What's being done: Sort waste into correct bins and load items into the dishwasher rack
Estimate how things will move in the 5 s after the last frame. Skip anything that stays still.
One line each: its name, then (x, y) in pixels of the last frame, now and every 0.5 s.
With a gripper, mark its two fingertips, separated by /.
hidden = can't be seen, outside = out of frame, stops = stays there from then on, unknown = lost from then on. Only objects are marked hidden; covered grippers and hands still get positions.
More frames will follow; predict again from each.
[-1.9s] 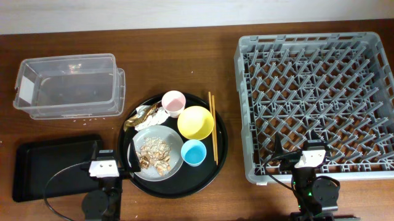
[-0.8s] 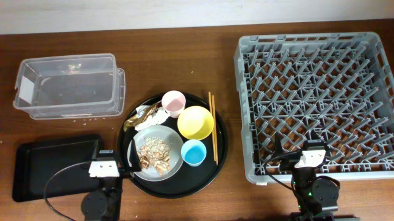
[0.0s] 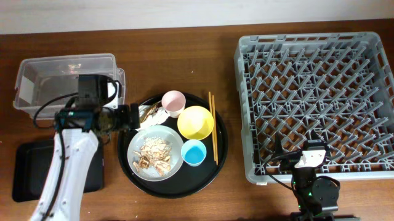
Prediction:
gold foil wrapper: (141, 116) (141, 116) (139, 111) (131, 89) (81, 62) (89, 74) (94, 81) (94, 82) hidden (94, 82) (94, 82)
large crumpled white napkin: (145, 118) (145, 118) (145, 118) (145, 118) (145, 118) (145, 118) (145, 118) (145, 118) (127, 88) (88, 91) (81, 92)
robot's left gripper: (105, 119)/(137, 116) (119, 122)/(137, 120) (126, 130)/(136, 129) (130, 116)/(130, 116) (73, 66)/(73, 66) (78, 72)/(88, 62) (128, 109)/(145, 105) (138, 118)/(152, 115) (143, 114)/(143, 114) (56, 72)/(82, 53) (133, 116)/(149, 112)

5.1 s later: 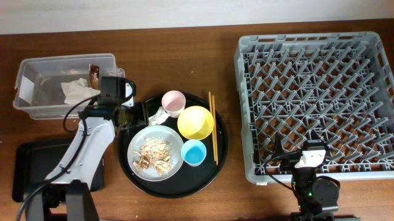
small crumpled white napkin: (158, 117) (158, 117) (122, 81) (74, 96) stops
blue cup: (193, 153) (193, 153) (193, 153) (193, 153) (193, 153) (193, 153) (193, 153) (193, 153) (261, 127) (286, 105) (286, 112)
robot's left gripper: (130, 115)/(147, 112) (143, 116)/(162, 120) (122, 91)/(122, 91) (70, 92)/(86, 79) (133, 139)/(148, 132) (70, 128)/(97, 106) stops
robot's right gripper: (278, 133)/(311, 131) (278, 133)/(311, 131) (278, 133)/(311, 131) (278, 133)/(311, 131) (278, 133)/(311, 131) (268, 134)/(298, 127) (216, 125)/(237, 113) (164, 160)/(190, 150) (192, 146)/(192, 146) (290, 93)/(290, 94) (299, 105)/(299, 105)

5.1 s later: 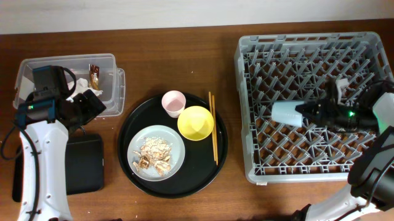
blue cup: (288, 114) (291, 118) (300, 124) hidden (299, 123) stops
yellow bowl: (196, 123) (196, 123) (196, 123) (196, 123) (196, 123) (197, 123) (263, 113) (323, 98) (311, 82) (315, 91) (316, 99)
wooden chopstick: (212, 126) (212, 126) (212, 126) (212, 126) (212, 126) (207, 130) (197, 133) (190, 133) stops
robot's right gripper: (296, 108)/(296, 108) (297, 110)/(297, 111) (315, 127)/(323, 133) (179, 138)/(199, 123) (179, 133)/(188, 128) (184, 137)/(185, 137) (280, 93)/(280, 93) (331, 81)/(331, 81) (314, 71)/(314, 71) (348, 90)/(357, 99) (311, 95)/(312, 95)

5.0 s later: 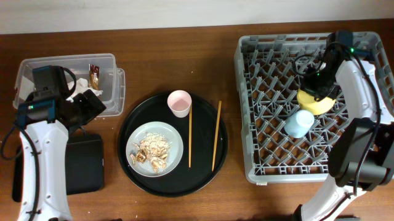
pink cup: (179, 103) (179, 103) hidden (179, 103) hidden (272, 59) (279, 61) (282, 72) (291, 81) stops
robot's right gripper: (310, 93)/(310, 93) (267, 76)/(276, 77) (159, 106)/(179, 98) (167, 111)/(170, 109) (169, 106)/(169, 106) (288, 43)/(288, 43) (288, 58)/(288, 59) (295, 68)/(296, 70) (309, 58)/(309, 58) (301, 80)/(301, 80) (241, 82)/(264, 83)

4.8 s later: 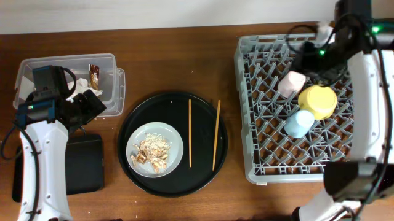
wooden chopstick: (190, 133) (190, 133) (190, 133) (190, 133) (190, 133) (190, 133) (195, 132) (228, 104) (247, 85) stops
wooden chopstick: (217, 136) (217, 136) (229, 118) (241, 101) (253, 84) (249, 84) stops
robot's left gripper: (70, 128)/(97, 106) (70, 128)/(97, 106) (70, 128)/(97, 106) (70, 128)/(97, 106) (70, 128)/(97, 106) (70, 128)/(97, 106) (70, 128)/(97, 106) (70, 128)/(97, 106) (70, 128)/(97, 106) (70, 128)/(97, 106) (173, 136)/(194, 136)
robot's right gripper: (291, 69)/(302, 73) (211, 128)/(220, 128) (212, 133)/(220, 134) (236, 97)/(237, 97) (243, 84)/(268, 82) (186, 122)/(207, 122) (191, 128)/(194, 128) (263, 64)/(263, 64) (248, 77)/(278, 77) (356, 86)/(390, 108) (356, 86)/(390, 108)

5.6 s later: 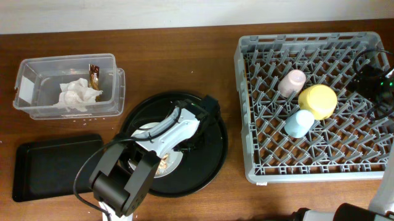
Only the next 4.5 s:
light grey plate: (155, 149) (154, 150) (143, 151) (99, 130) (66, 135) (68, 136) (60, 130) (159, 135) (179, 143) (180, 143)
rice and food scraps: (151, 152) (151, 153) (141, 155) (99, 137) (69, 149) (72, 162) stops
robot's left gripper: (179, 147)/(190, 147) (180, 148)/(187, 148) (177, 154)/(177, 154) (118, 108)/(118, 108) (66, 110)/(66, 110) (66, 113)/(66, 113) (40, 115)/(40, 115) (180, 120)/(180, 120) (197, 141)/(212, 143) (60, 117)/(90, 94)
robot's right gripper: (356, 86)/(390, 108) (356, 86)/(390, 108) (356, 86)/(390, 108) (356, 86)/(390, 108) (356, 86)/(390, 108) (356, 86)/(390, 108) (356, 86)/(390, 108) (356, 86)/(390, 108) (356, 86)/(390, 108) (349, 84)/(382, 106)

